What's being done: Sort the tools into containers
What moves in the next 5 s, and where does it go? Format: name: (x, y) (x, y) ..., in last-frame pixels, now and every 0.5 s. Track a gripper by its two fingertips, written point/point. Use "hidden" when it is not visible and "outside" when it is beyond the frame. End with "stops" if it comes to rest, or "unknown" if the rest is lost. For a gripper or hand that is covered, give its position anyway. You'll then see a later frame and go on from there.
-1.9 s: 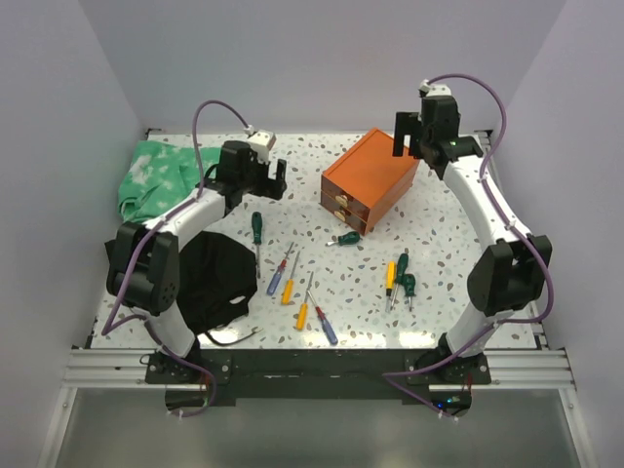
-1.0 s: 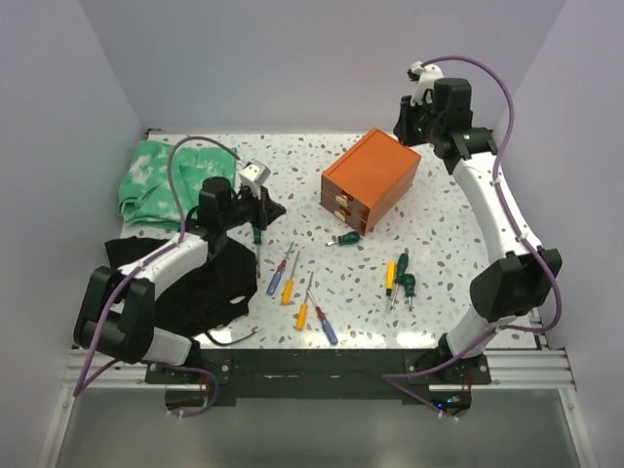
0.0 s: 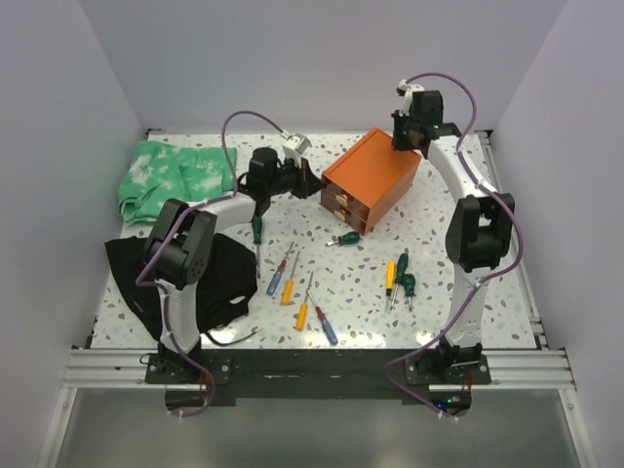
orange drawer box: (371, 180) (381, 182) (390, 185) (395, 187) (395, 187) (395, 187) (395, 186) (395, 182) (398, 178) (403, 181) (404, 181)
clear plastic drawer: (361, 199) (369, 197) (375, 198) (377, 199) (377, 199) (375, 198) (366, 197) (352, 192) (336, 183) (332, 188) (331, 189)
robot's left gripper: (326, 184)/(326, 184) (329, 176)/(329, 176) (336, 166)/(336, 166) (313, 178)/(326, 178) (326, 198)/(339, 197) (336, 207)/(351, 206) (327, 206)/(344, 204) (307, 201)/(324, 198) (292, 187)/(310, 184) (286, 190)/(306, 187) (253, 207)/(276, 210)
robot's right gripper: (394, 143)/(394, 143) (422, 169)/(422, 169) (430, 182)/(430, 182) (417, 167)/(431, 164) (404, 167)/(419, 164) (405, 180)/(420, 178) (415, 181)/(432, 179) (441, 179)/(458, 179) (445, 180)/(463, 180) (449, 182)/(469, 182) (446, 164)/(466, 165)

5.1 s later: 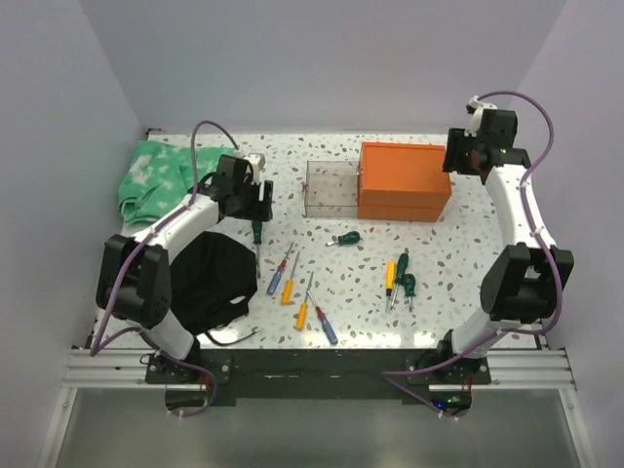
long green screwdriver: (257, 243) (257, 243) (257, 243) (257, 243) (257, 243) (264, 233) (311, 157) (332, 169) (331, 190) (331, 196) (331, 196)
robot's left gripper: (248, 213)/(271, 216) (232, 218)/(255, 225) (237, 212)/(259, 218) (240, 214)/(262, 219) (245, 221)/(262, 224) (261, 215)/(271, 217) (301, 140)/(307, 138) (330, 154)/(337, 151) (312, 158)/(326, 152) (277, 196)/(291, 202) (273, 251)/(286, 259)
robot's right gripper: (444, 165)/(464, 166) (420, 145)/(439, 146) (400, 138)/(421, 136) (403, 152)/(425, 150) (404, 154)/(425, 153) (404, 155)/(425, 154) (405, 159)/(426, 158) (406, 160)/(427, 159) (406, 160)/(427, 159) (405, 169)/(426, 168) (407, 171)/(428, 169)

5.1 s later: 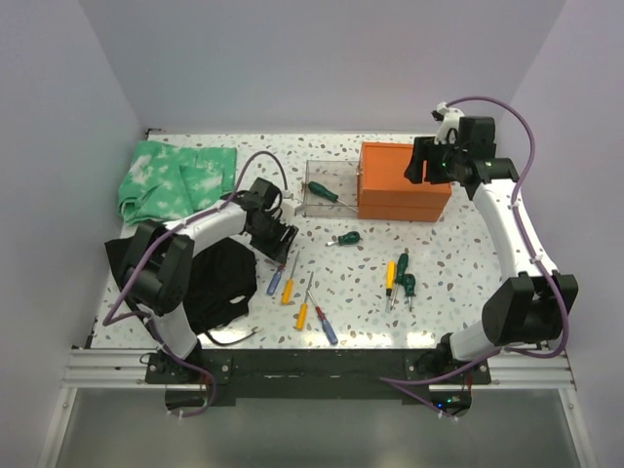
blue and red screwdriver: (280, 270) (276, 256) (288, 202) (318, 163) (342, 192) stops
long yellow screwdriver: (291, 279) (291, 279) (291, 279) (291, 279) (291, 279) (291, 279) (291, 279) (290, 274) (289, 262) (308, 183) (337, 175)
robot's left gripper: (272, 255)/(285, 263) (280, 260)/(282, 261) (299, 169)/(300, 171) (317, 150)/(318, 150) (326, 176)/(339, 169) (296, 172)/(302, 181) (283, 255)/(290, 266) (286, 267)/(299, 277) (288, 282)/(289, 283) (304, 181)/(304, 181) (336, 181)/(337, 180)

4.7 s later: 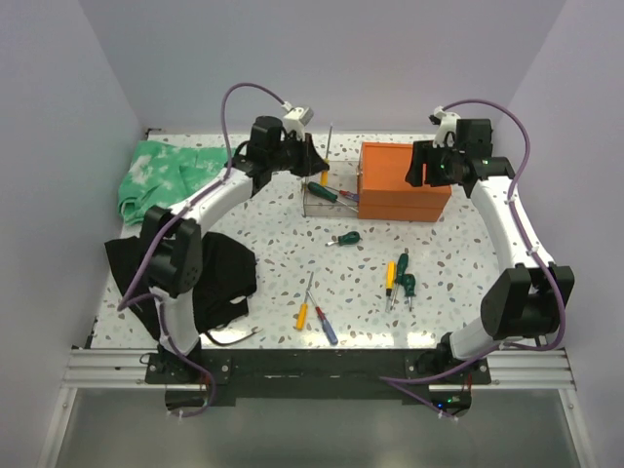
long yellow screwdriver: (327, 157) (343, 185) (341, 192) (340, 196) stops
blue and red screwdriver: (323, 318) (323, 318) (323, 318) (323, 318) (323, 318) (322, 319) (336, 233) (321, 166) (329, 172) (347, 188) (351, 191)
robot's left gripper: (326, 166)/(327, 166) (336, 183)/(350, 178) (303, 162)/(316, 169) (305, 243)/(298, 265) (335, 293)/(320, 304) (333, 322)/(323, 328) (363, 245)/(361, 248) (305, 125)/(307, 125) (332, 167)/(334, 165) (332, 171)/(341, 157) (304, 170)/(317, 173)
robot's right gripper: (407, 178)/(429, 176) (411, 178)/(433, 175) (411, 178)/(433, 175) (411, 181)/(433, 177) (410, 187)/(432, 183) (413, 197)/(436, 192) (413, 191)/(435, 187) (416, 189)/(439, 184) (418, 191)/(441, 186) stops

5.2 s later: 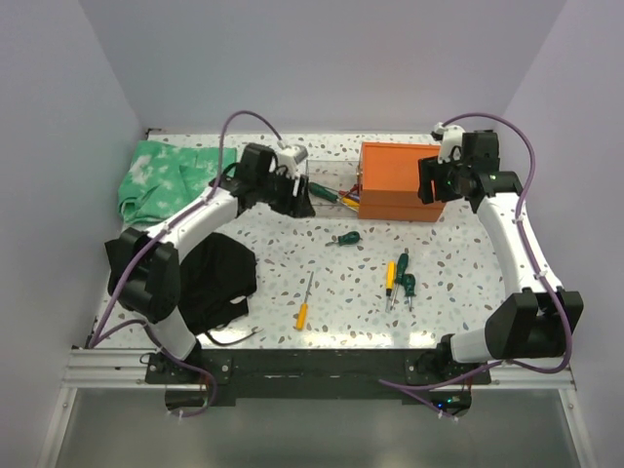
long yellow screwdriver: (305, 302) (305, 302) (308, 301) (320, 281) (307, 195) (322, 169) (330, 169) (333, 190) stops
robot's left gripper: (301, 209)/(315, 215) (288, 301)/(303, 309) (301, 321)/(311, 328) (303, 304)/(304, 304) (290, 227)/(291, 227) (316, 180)/(316, 181) (309, 180)/(316, 187) (311, 160)/(323, 168) (322, 165)/(332, 173) (308, 186)/(319, 192) (296, 177)/(310, 186)
robot's right gripper: (420, 194)/(443, 188) (417, 199)/(439, 193) (415, 199)/(437, 194) (414, 193)/(436, 187) (415, 186)/(438, 181) (417, 177)/(439, 171) (416, 178)/(439, 171) (418, 179)/(441, 172) (407, 238)/(419, 217) (407, 273)/(405, 250) (405, 263)/(394, 245)

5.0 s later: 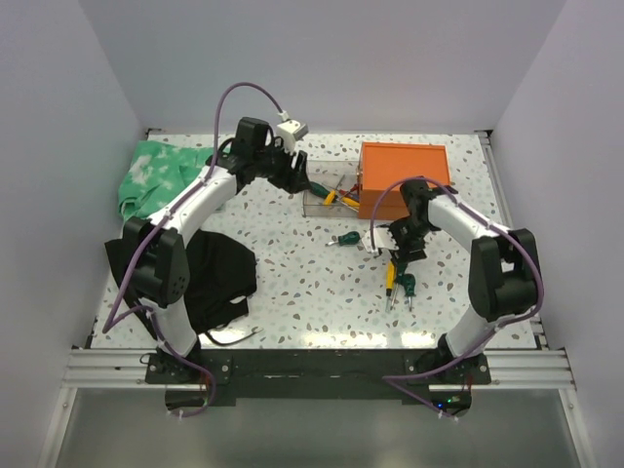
medium green screwdriver: (400, 276) (400, 276) (371, 242) (338, 202) (317, 176) (343, 201) stops
yellow and black screwdriver: (389, 284) (389, 284) (378, 271) (366, 256) (358, 247) (358, 247) (358, 247) (358, 247) (357, 248) (353, 243) (332, 183)
robot's left gripper: (297, 177)/(310, 186) (294, 176)/(308, 185) (294, 176)/(308, 185) (294, 175)/(309, 183) (249, 132)/(270, 140) (250, 135)/(272, 143) (259, 140)/(280, 149) (264, 142)/(284, 151) (266, 143)/(286, 152) (269, 148)/(289, 156) (271, 149)/(290, 157)
robot's right gripper: (404, 262)/(394, 244) (412, 272)/(398, 257) (404, 271)/(397, 265) (381, 220)/(379, 210) (323, 186)/(328, 179) (329, 187)/(344, 176) (338, 219)/(344, 200) (365, 260)/(363, 241) (371, 254)/(368, 239) (370, 248)/(369, 244) (332, 184)/(336, 181)

